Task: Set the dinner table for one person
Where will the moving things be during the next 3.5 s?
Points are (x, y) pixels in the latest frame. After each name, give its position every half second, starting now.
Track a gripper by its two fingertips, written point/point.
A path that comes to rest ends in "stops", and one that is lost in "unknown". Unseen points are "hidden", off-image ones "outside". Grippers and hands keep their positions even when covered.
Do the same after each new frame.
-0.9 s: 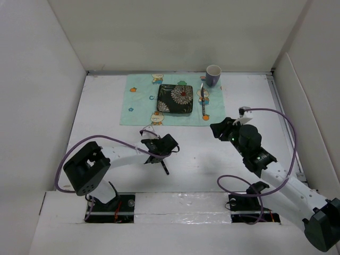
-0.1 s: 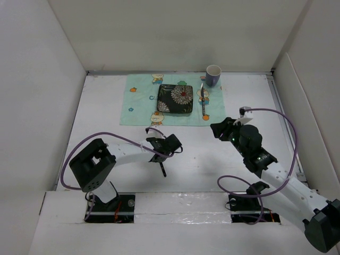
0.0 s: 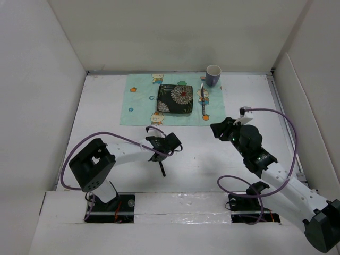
black-handled fork: (159, 158) hidden (137, 98) (143, 98) stops
robot's left gripper: (156, 154)/(159, 154) (160, 94)/(164, 93) (136, 95)/(139, 95) (142, 95)/(145, 95) (143, 96)/(146, 97) (141, 98)/(146, 98) (134, 80)/(148, 79) (115, 102)/(131, 98)
robot's right gripper: (211, 124)/(217, 124) (212, 123)/(218, 123) (211, 123)/(217, 123) (209, 125)/(214, 125) (207, 126)/(213, 126) (207, 127)/(212, 127) (208, 127)/(208, 127) (212, 124)/(216, 123)

